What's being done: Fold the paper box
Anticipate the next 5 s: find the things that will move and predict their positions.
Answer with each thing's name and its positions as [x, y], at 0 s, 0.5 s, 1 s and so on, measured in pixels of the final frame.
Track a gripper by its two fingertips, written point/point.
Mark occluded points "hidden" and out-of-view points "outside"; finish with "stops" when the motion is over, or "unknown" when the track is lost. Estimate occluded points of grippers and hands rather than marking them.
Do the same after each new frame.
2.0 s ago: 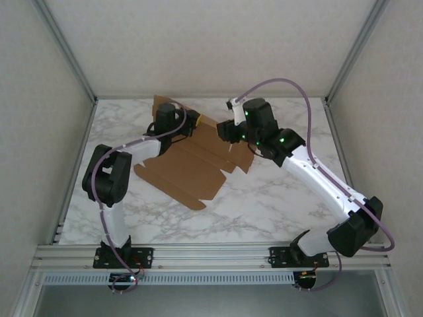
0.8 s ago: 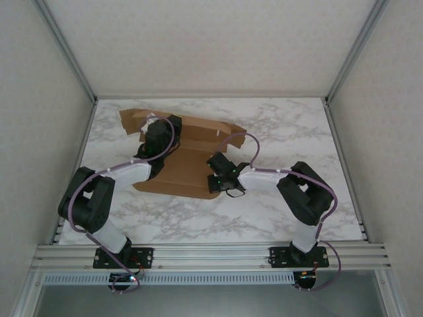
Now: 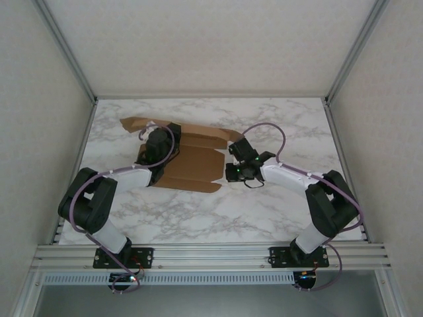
brown cardboard box: [182, 155] [183, 151] [188, 152] [194, 153] stops
robot's left gripper: [178, 125]/[178, 124] [179, 115]/[179, 115] [186, 116]/[187, 116] [190, 121]/[191, 121] stops
robot's right gripper: [229, 176]/[231, 175] [203, 178]/[203, 178] [207, 180]/[207, 180] [218, 181]/[218, 181] [223, 182]/[223, 182] [227, 179]/[233, 179] [228, 140]/[240, 142] [227, 132]/[242, 139] [220, 131]/[232, 139] [220, 129]/[226, 134] [233, 137]/[240, 141]

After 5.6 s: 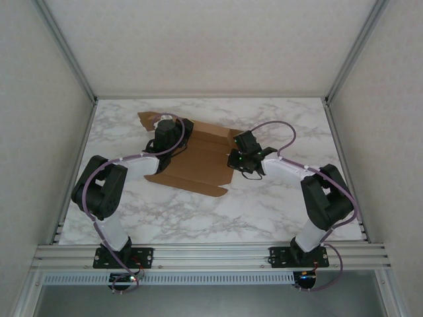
robot's right gripper: [231, 162]/[233, 163] [241, 159]/[241, 159] [235, 157]/[235, 157] [229, 150]/[229, 150] [238, 147]/[241, 149] [244, 151]/[245, 152] [240, 149]/[240, 149] [232, 142]/[233, 143] [222, 142]/[222, 143] [227, 145]/[229, 147] [263, 139]/[263, 139]

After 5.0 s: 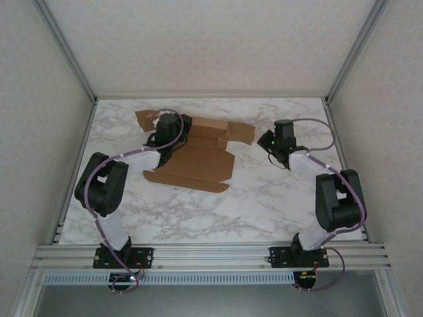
brown cardboard box: [192, 152] [191, 152] [189, 152] [187, 153] [185, 153] [185, 153] [184, 153] [182, 153] [181, 152] [179, 155] [178, 158]
robot's right gripper: [263, 139]/[263, 140] [256, 125]/[258, 127] [235, 137]/[239, 138] [231, 140]/[234, 140] [230, 140]/[233, 139] [230, 142]/[234, 139] [230, 146]/[235, 143] [227, 144]/[233, 140] [228, 146]/[234, 141] [227, 149]/[232, 146] [220, 148]/[228, 144]

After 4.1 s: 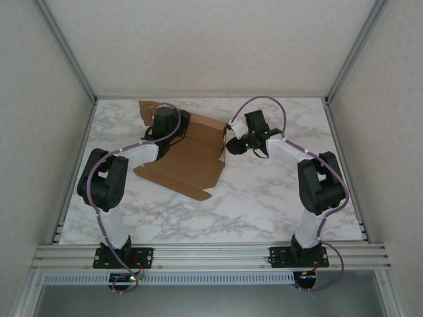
brown cardboard box: [181, 152] [179, 156] [178, 158] [177, 160] [176, 164] [176, 162] [178, 160] [180, 158] [180, 157] [184, 157] [193, 160]
robot's left gripper: [189, 115]/[189, 115] [188, 116]/[189, 116] [187, 117]/[187, 117] [185, 120]/[185, 120] [181, 127]/[181, 126] [180, 128]/[180, 128] [179, 128]/[179, 128] [182, 124]/[182, 124] [184, 121]/[184, 121] [186, 122]/[186, 122] [186, 133]/[189, 124]
robot's right gripper: [228, 146]/[234, 142] [226, 151]/[231, 147] [219, 147]/[227, 143] [216, 151]/[229, 145] [218, 160]/[230, 152] [217, 156]/[230, 148] [217, 151]/[232, 144] [214, 141]/[230, 134] [216, 136]/[230, 130] [222, 139]/[226, 138] [230, 136]/[232, 135]

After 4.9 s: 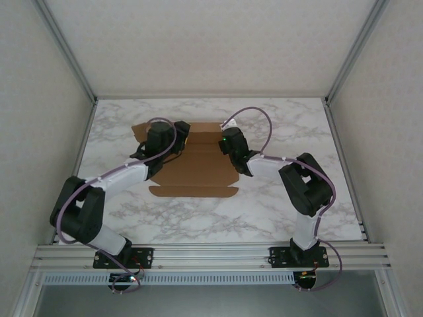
brown cardboard box: [192, 157] [197, 171] [208, 182] [212, 183] [211, 181] [211, 181] [211, 181] [213, 178] stops
robot's left gripper: [186, 134]/[188, 126] [187, 109]/[194, 101] [192, 152]/[198, 146] [199, 149]/[204, 143] [191, 142]/[197, 136] [191, 139]/[197, 133] [195, 138]/[201, 133] [190, 128]/[197, 123] [171, 116]/[180, 111] [173, 136]/[182, 131] [176, 147]/[184, 143]
robot's right gripper: [229, 136]/[231, 135] [228, 141]/[229, 140] [227, 140]/[228, 139] [226, 142]/[236, 137] [228, 144]/[241, 137] [229, 148]/[239, 140] [225, 137]/[230, 134] [235, 138]/[237, 137] [252, 144]/[254, 144] [254, 150]/[255, 150] [253, 149]/[255, 149]

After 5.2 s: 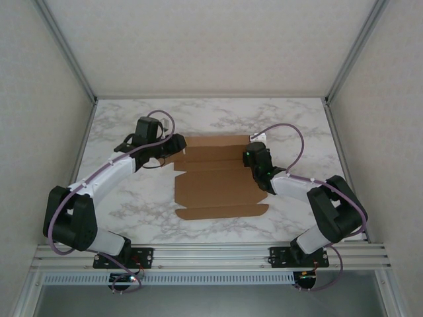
brown cardboard box: [216, 176] [215, 176] [215, 174] [213, 172] [211, 171] stops
robot's left gripper: [178, 147]/[185, 143] [186, 145]/[189, 142] [187, 142]/[189, 139] [169, 147]/[175, 142] [168, 162]/[173, 159] [168, 164]/[175, 160] [171, 155]/[178, 151] [180, 152]/[185, 149] [184, 155]/[190, 152] [171, 150]/[177, 147] [129, 145]/[135, 139]

